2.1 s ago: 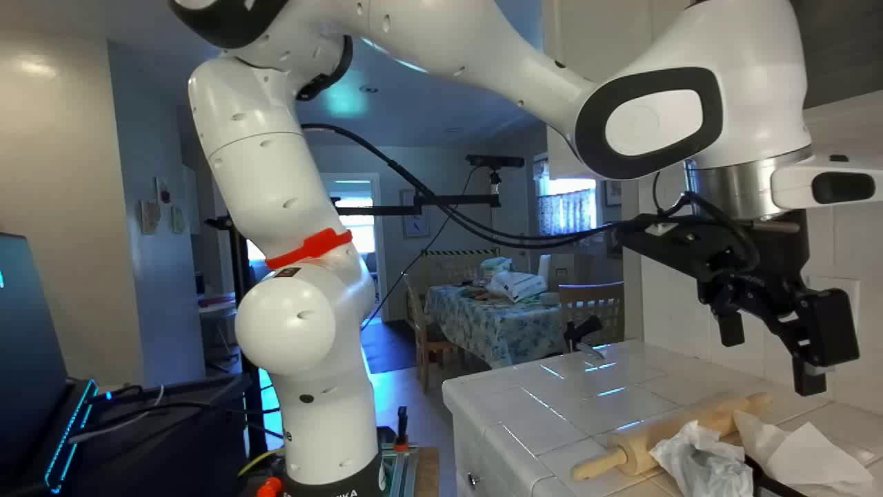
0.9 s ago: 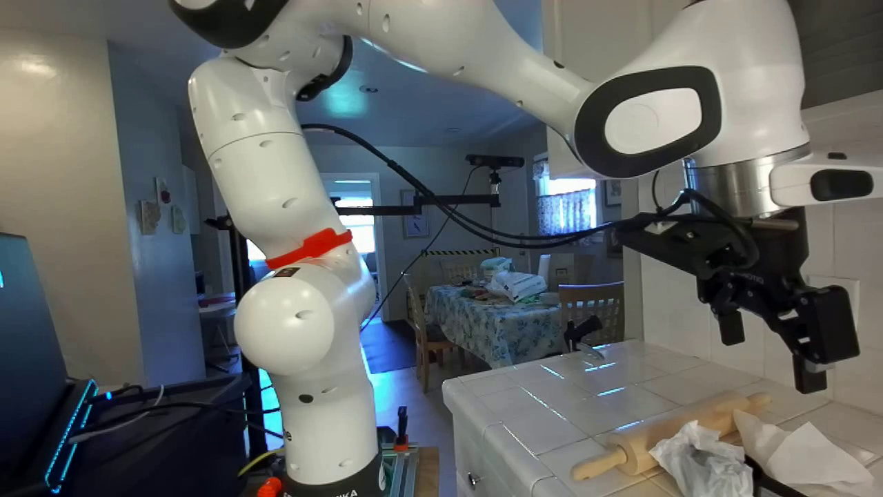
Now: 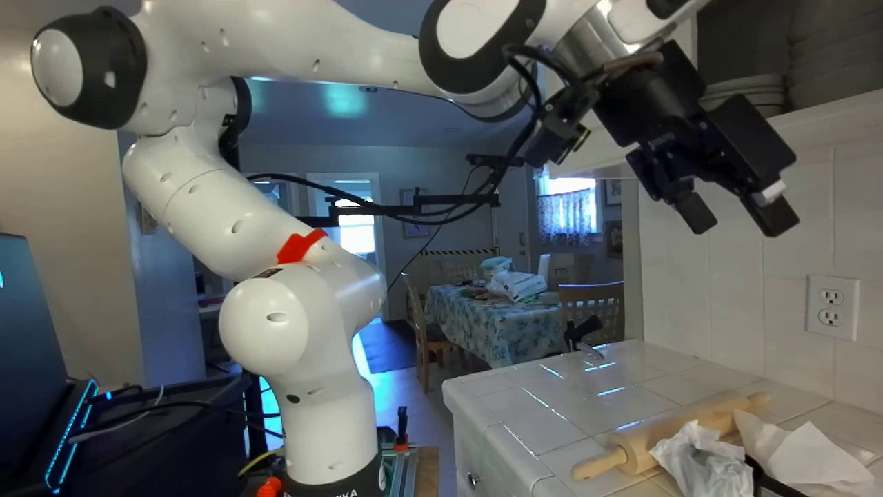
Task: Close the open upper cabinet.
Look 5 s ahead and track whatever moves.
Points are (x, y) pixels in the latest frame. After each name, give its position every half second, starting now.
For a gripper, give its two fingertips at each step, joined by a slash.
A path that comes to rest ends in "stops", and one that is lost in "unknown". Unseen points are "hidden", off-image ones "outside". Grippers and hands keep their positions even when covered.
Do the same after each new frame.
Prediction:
gripper: (785, 231)/(711, 231) (769, 61)/(702, 119) outside outside outside outside outside outside outside outside outside

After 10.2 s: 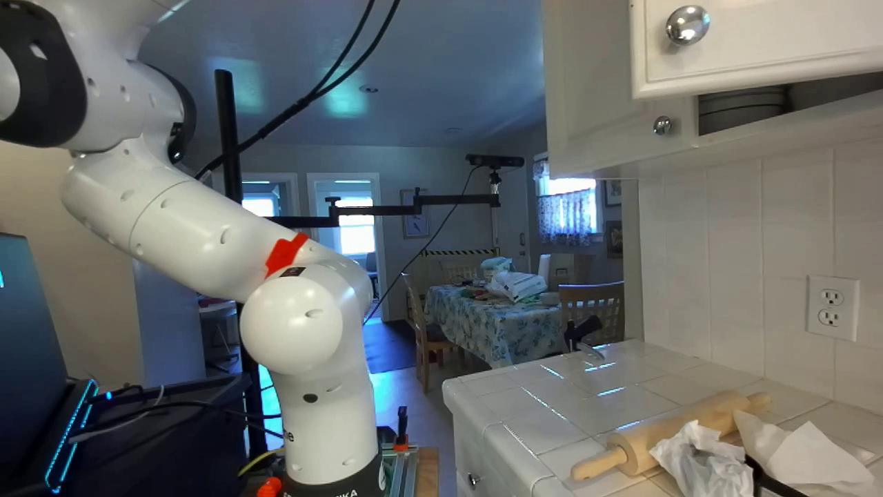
white cabinet door with silver knob: (752, 43) (748, 48) (745, 52) (745, 54) (746, 57) (748, 58) (753, 59) (763, 61) (774, 62) (783, 63) (784, 64)
gripper: outside outside outside outside outside outside outside outside outside outside outside/(612, 8)

